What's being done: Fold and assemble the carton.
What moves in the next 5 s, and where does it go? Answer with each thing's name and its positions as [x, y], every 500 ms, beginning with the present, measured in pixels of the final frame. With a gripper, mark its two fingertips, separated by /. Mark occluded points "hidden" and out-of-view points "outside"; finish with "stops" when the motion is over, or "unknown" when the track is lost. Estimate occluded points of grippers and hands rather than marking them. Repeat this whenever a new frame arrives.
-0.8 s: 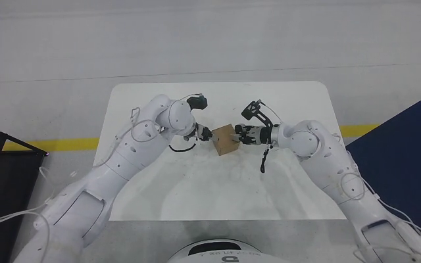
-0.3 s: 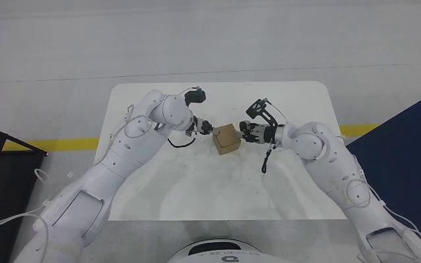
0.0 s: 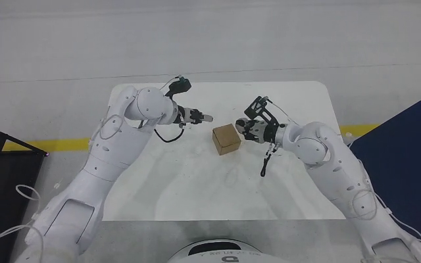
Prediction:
robot's left gripper: [184, 121]/[216, 118] [183, 121]/[213, 117] [183, 121]/[213, 117] [183, 121]/[213, 117] [183, 121]/[213, 117] [183, 121]/[213, 117] [189, 109]/[219, 104] [207, 114]/[236, 108] [211, 119]/[238, 108] [196, 100]/[216, 81] [186, 95]/[204, 73]
robot's right gripper: [234, 127]/[234, 126] [223, 132]/[223, 132] [222, 131]/[222, 130] [222, 130]/[222, 130] [242, 137]/[242, 137] [236, 136]/[236, 136] [239, 146]/[239, 146] [230, 152]/[230, 152] [237, 142]/[237, 142] [222, 129]/[222, 129] [211, 133]/[211, 133]

